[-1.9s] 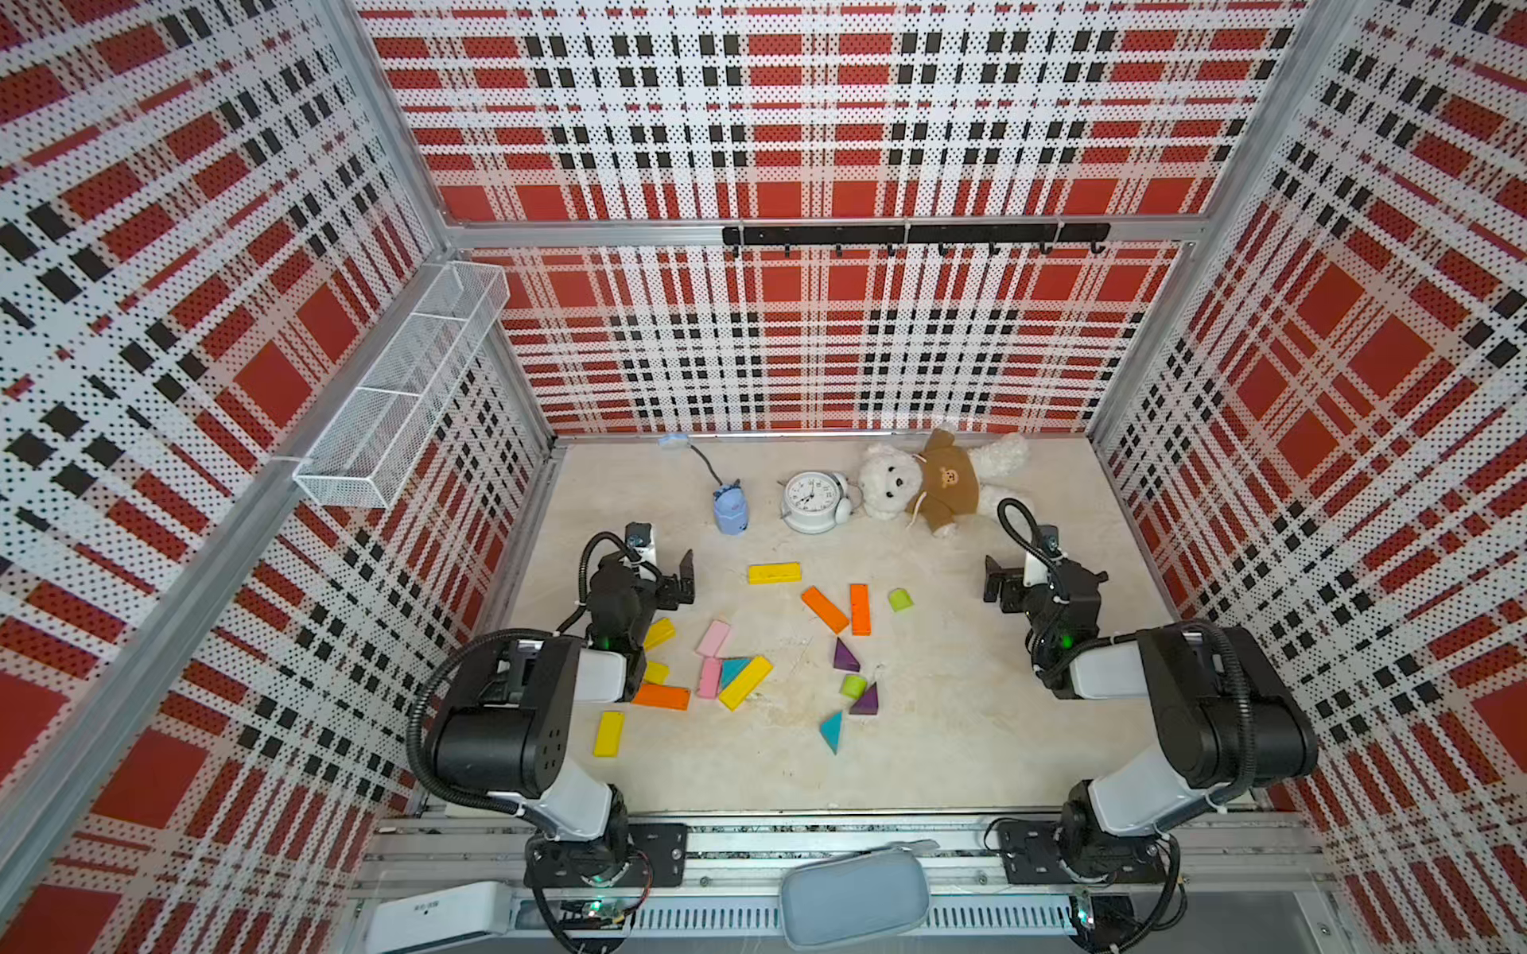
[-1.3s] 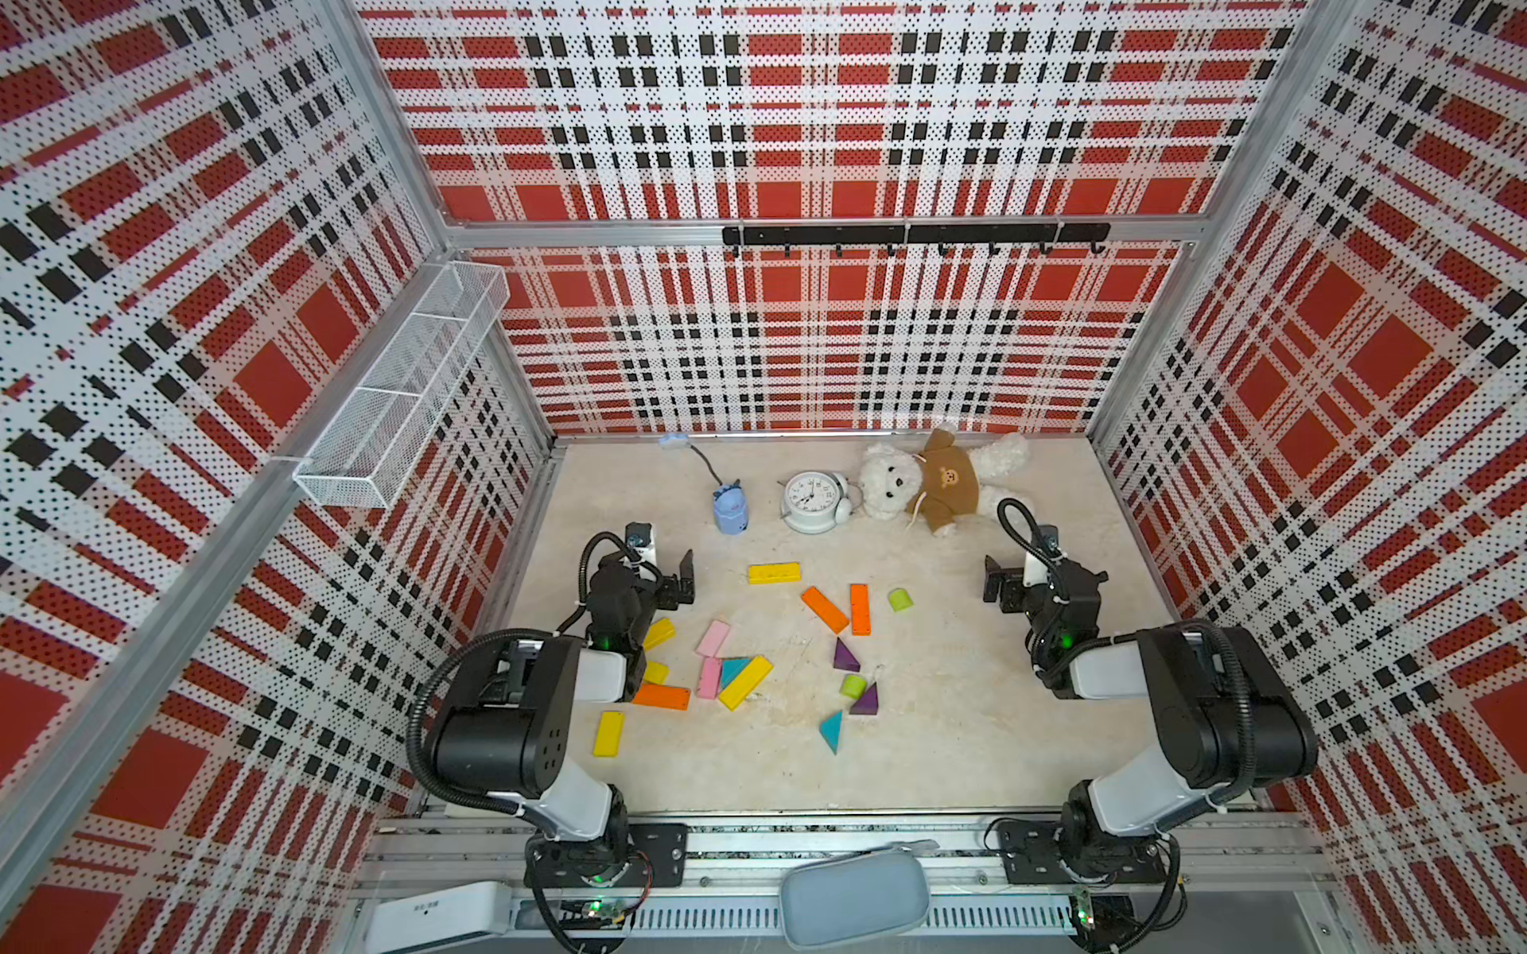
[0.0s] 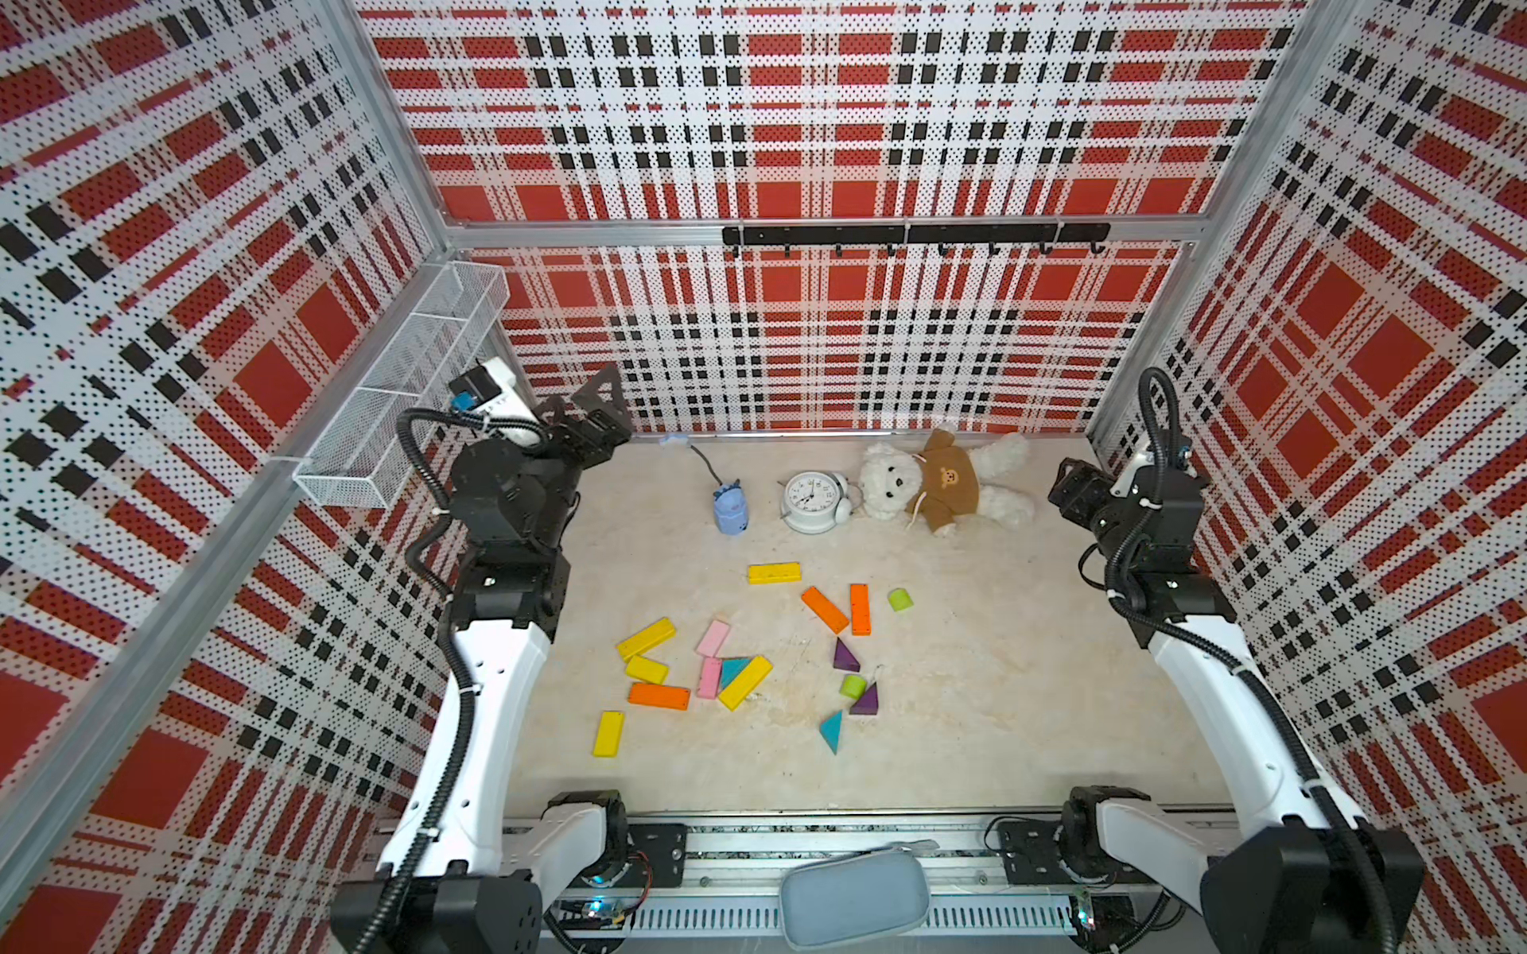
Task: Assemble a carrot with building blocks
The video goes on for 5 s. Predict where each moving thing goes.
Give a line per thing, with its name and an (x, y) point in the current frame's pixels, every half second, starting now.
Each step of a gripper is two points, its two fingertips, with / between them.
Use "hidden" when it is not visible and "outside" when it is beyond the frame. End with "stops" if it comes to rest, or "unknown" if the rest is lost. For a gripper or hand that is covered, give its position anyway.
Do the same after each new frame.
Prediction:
robot's left gripper: (562, 400)/(615, 372) (656, 455)/(676, 417) (743, 492)/(789, 473) (664, 504)/(691, 463) (675, 495)/(698, 455) (681, 496)/(704, 456) stops
robot's right gripper: (1058, 462)/(1103, 484) (935, 556)/(964, 558) (851, 648)/(872, 638) (828, 667)/(849, 653) (829, 664)/(849, 649) (833, 663)/(844, 654) (842, 656)/(853, 646) (882, 613)/(894, 605) (916, 600)/(927, 594) (908, 588)/(929, 576) (923, 601)/(947, 593)

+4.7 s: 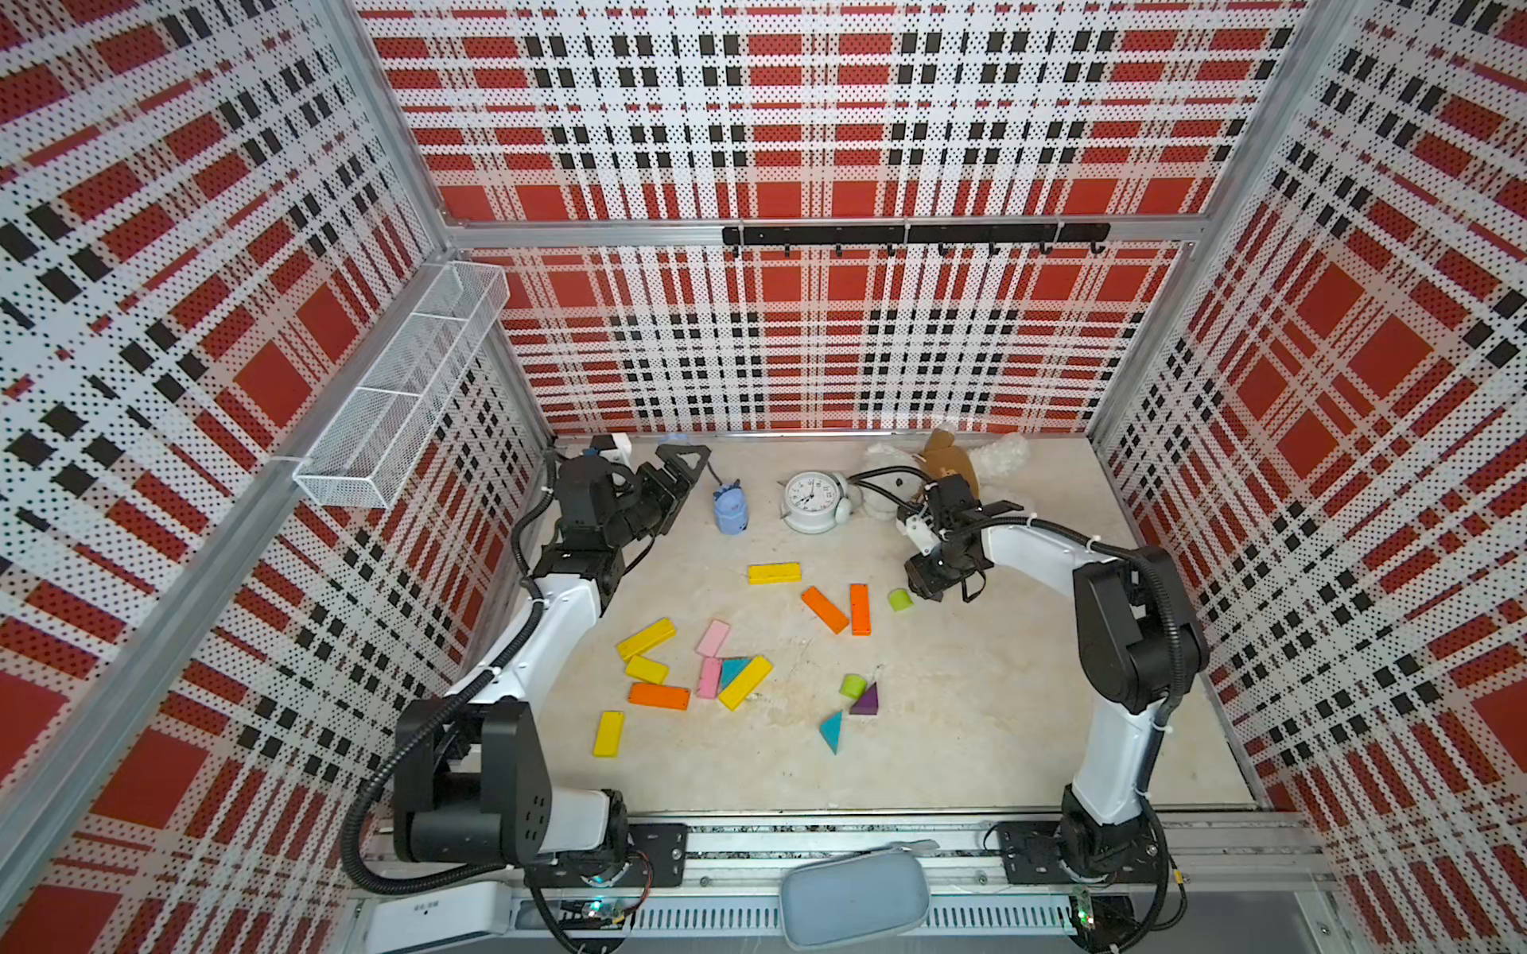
robot's left gripper: (686, 488)/(706, 450) (692, 487)/(713, 449) (697, 490)/(718, 452) (694, 492)/(715, 454) (688, 464)/(729, 434) (700, 445)/(768, 452) (735, 481)/(793, 479) (752, 505)/(802, 491) (754, 525)/(788, 492) (766, 528)/(796, 493) (769, 531)/(797, 496)
robot's right gripper: (910, 588)/(933, 576) (926, 603)/(950, 595) (936, 594)/(960, 587) (939, 588)/(967, 583) (947, 570)/(981, 570) (949, 587)/(977, 588) (943, 602)/(977, 603) (912, 628)/(945, 622) (884, 608)/(910, 600) stops

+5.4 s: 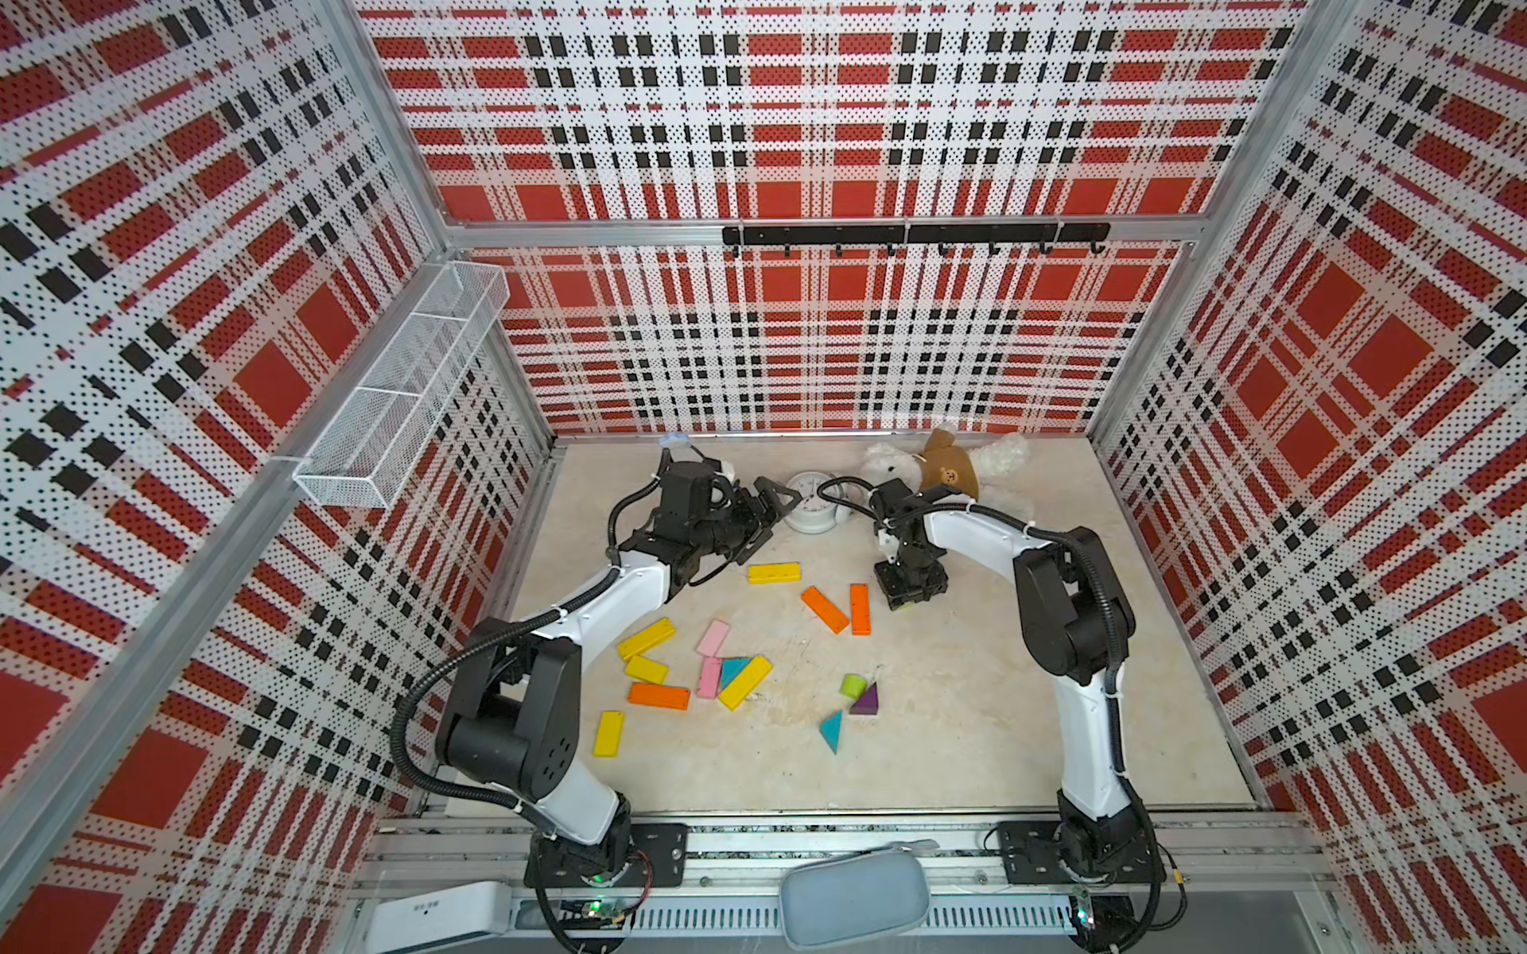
green cube: (900, 599) (900, 599) hidden hidden hidden hidden hidden hidden (962, 584) stops
robot's left gripper: (772, 531)/(799, 496) (772, 530)/(799, 495) (772, 530)/(799, 495) (772, 530)/(799, 495) (774, 531)/(802, 497) (783, 534)/(812, 502) (787, 538)/(818, 506) (790, 541)/(821, 508) (793, 542)/(823, 510) (794, 543)/(825, 511) (802, 548)/(834, 517)
robot's right gripper: (889, 608)/(911, 602) (892, 607)/(909, 602) (894, 606)/(910, 601) (896, 597)/(912, 593) (916, 578)/(933, 575) (967, 570)/(985, 570) (955, 581)/(972, 581) (949, 588)/(968, 588) (948, 590)/(969, 590) (965, 580)/(984, 581) (968, 587)/(988, 588)

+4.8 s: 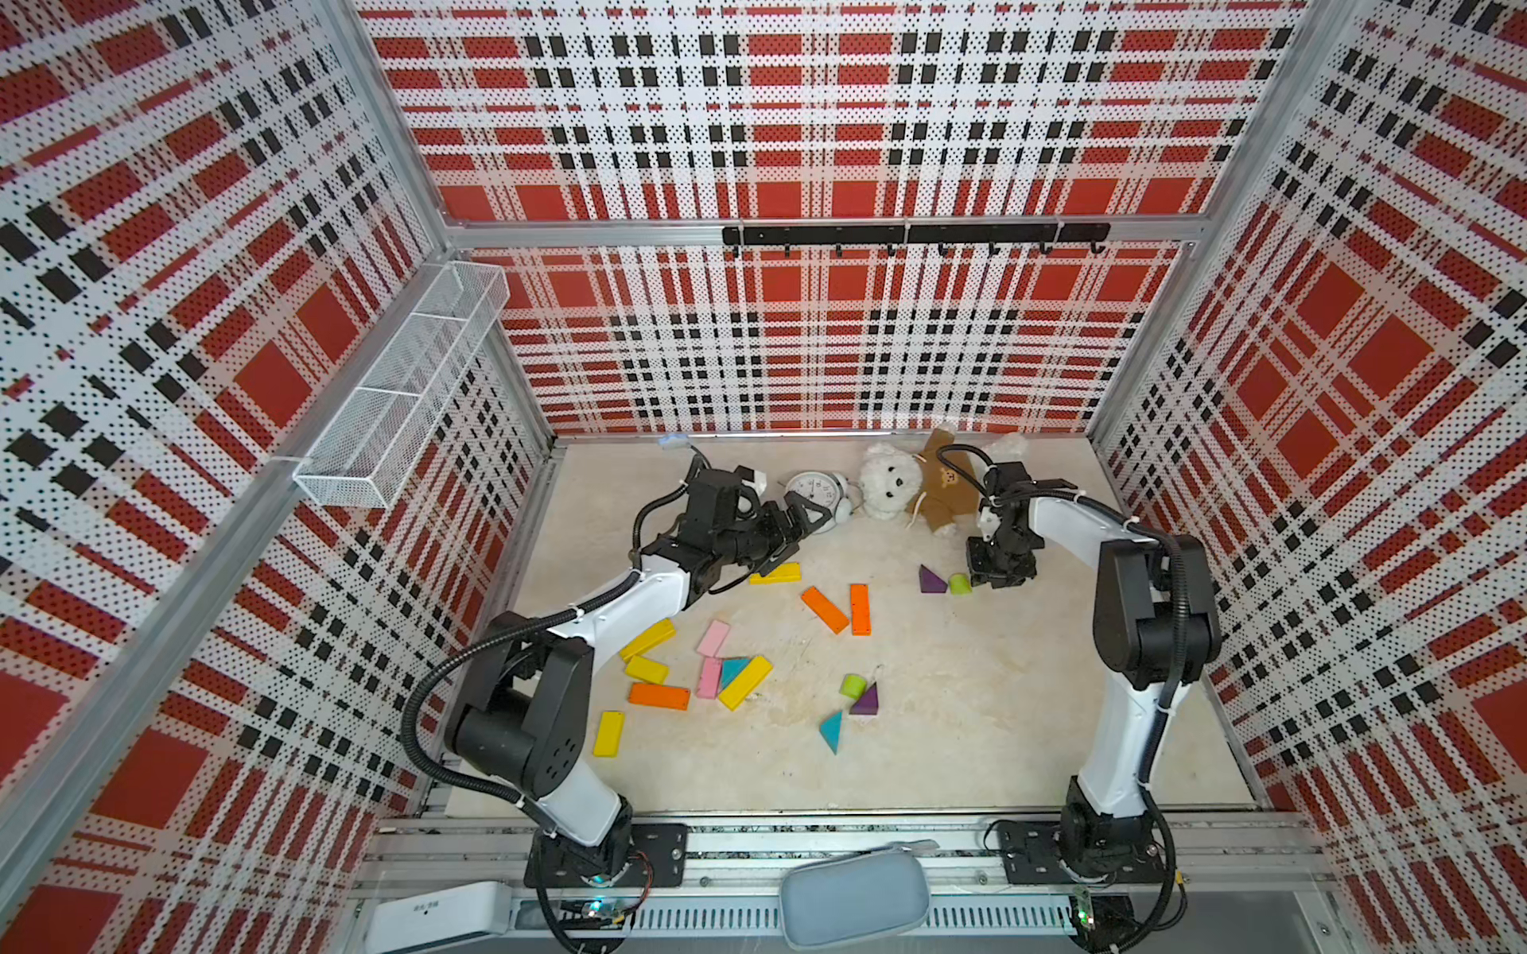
robot's left gripper: (799, 546)/(831, 514) (803, 549)/(835, 518) (803, 551)/(835, 519) (796, 547)/(827, 515) (765, 534)/(793, 497) (705, 523)/(726, 479) (730, 529)/(754, 487) (734, 530)/(758, 488) (740, 532)/(764, 490) (760, 538)/(787, 499) (791, 550)/(821, 515)
robot's right gripper: (970, 583)/(989, 585) (967, 587)/(987, 588) (966, 586)/(988, 588) (964, 566)/(991, 567) (877, 685)/(911, 674) (851, 707)/(887, 697) (849, 707)/(880, 699) (852, 702)/(878, 695) (861, 693)/(886, 687) (864, 652)/(889, 649) (917, 609)/(942, 609)

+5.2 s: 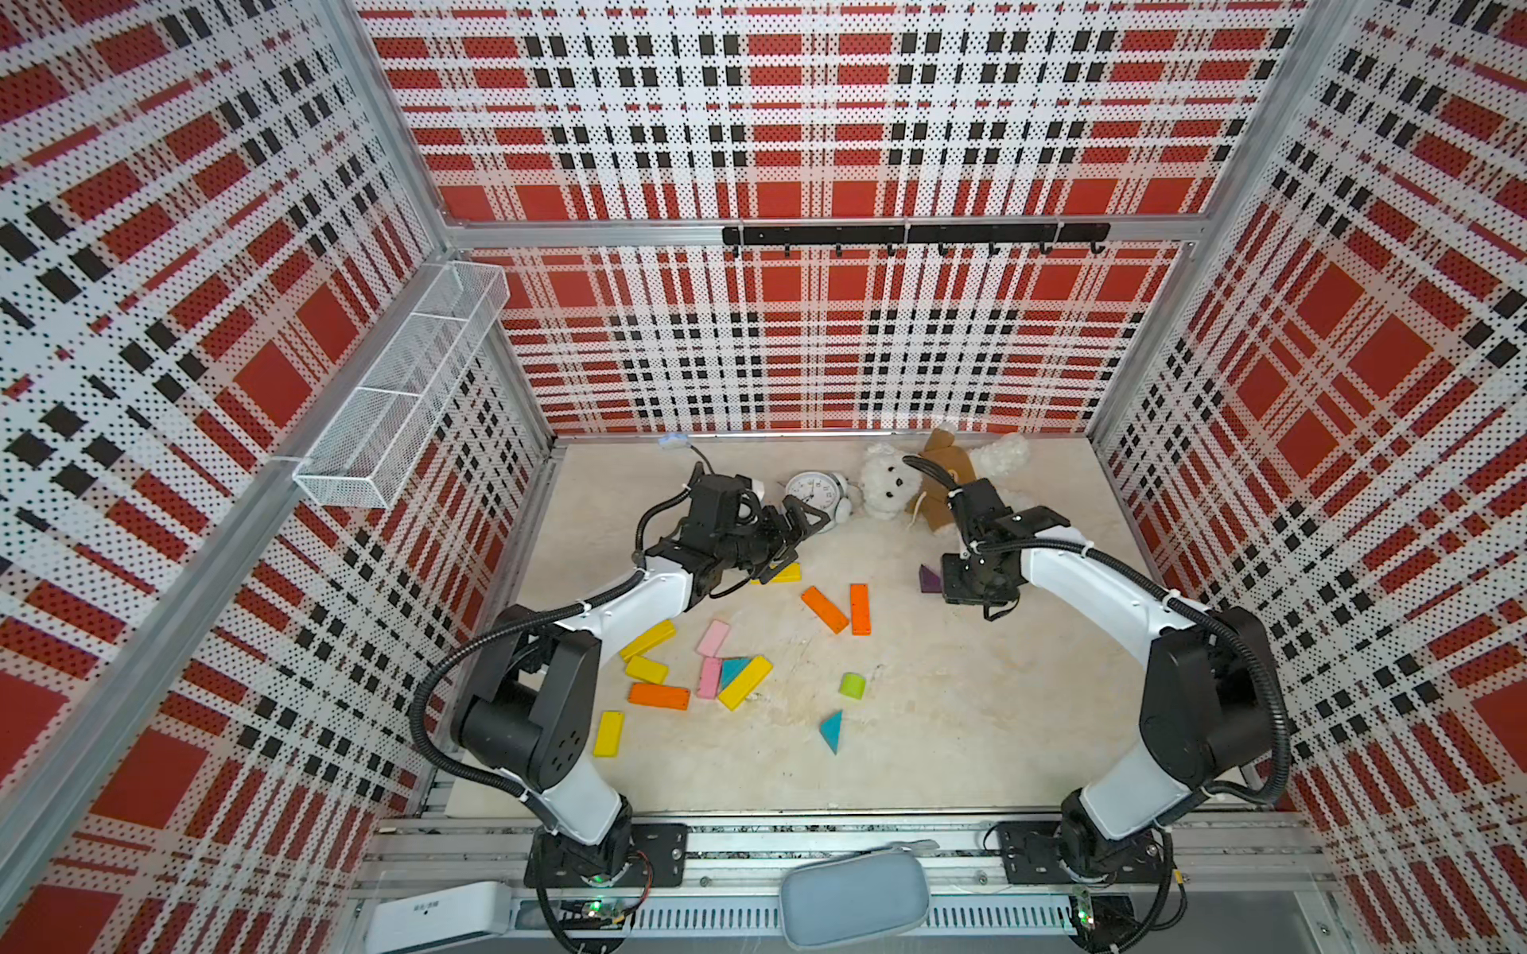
robot's left gripper: (798, 554)/(829, 519) (818, 564)/(851, 532) (823, 571)/(856, 539) (826, 572)/(859, 541) (828, 576)/(862, 544) (830, 576)/(864, 546) (832, 577)/(866, 547) (834, 579)/(868, 549) (835, 580)/(869, 550) (808, 561)/(840, 529) (731, 525)/(756, 485)
robot's right gripper: (947, 594)/(972, 596) (971, 582)/(995, 585) (973, 580)/(996, 583) (971, 581)/(995, 583) (966, 579)/(993, 582) (966, 578)/(994, 582) (963, 571)/(991, 575) (963, 571)/(991, 575) (962, 571)/(991, 576) (970, 543)/(1002, 547) (883, 600)/(910, 594)

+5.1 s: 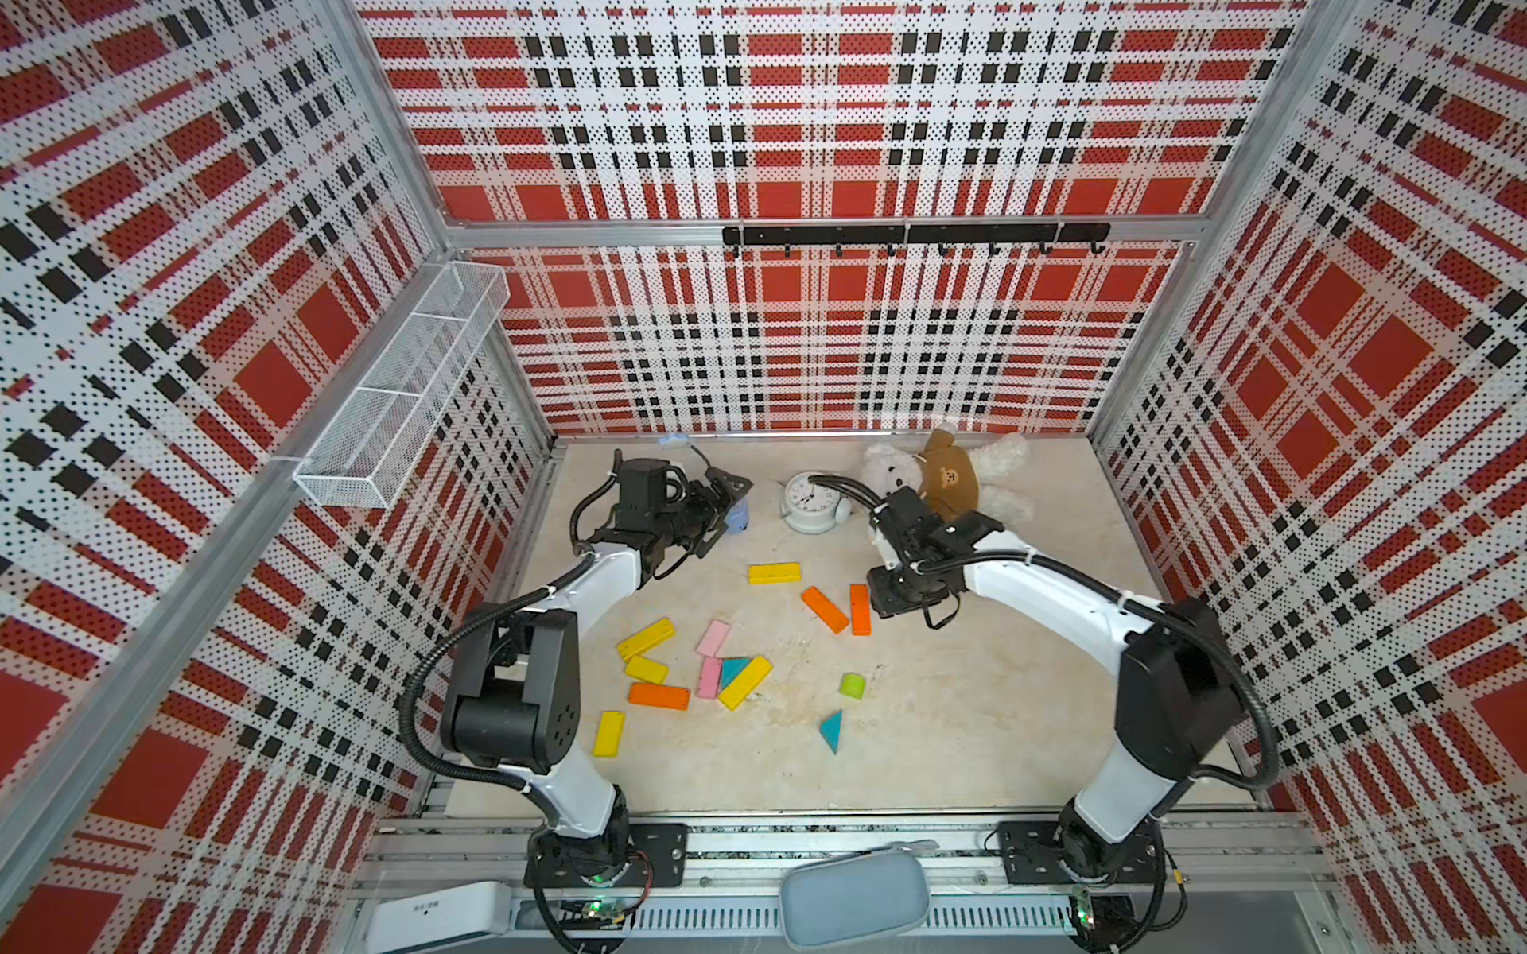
robot's right gripper: (873, 605)/(899, 598) (816, 599)/(846, 590) (784, 598)/(812, 590) (773, 628)/(800, 620) (793, 626)/(839, 602) (799, 637)/(837, 600) (795, 640)/(832, 603) (798, 644)/(835, 608) (800, 647)/(837, 610) stops

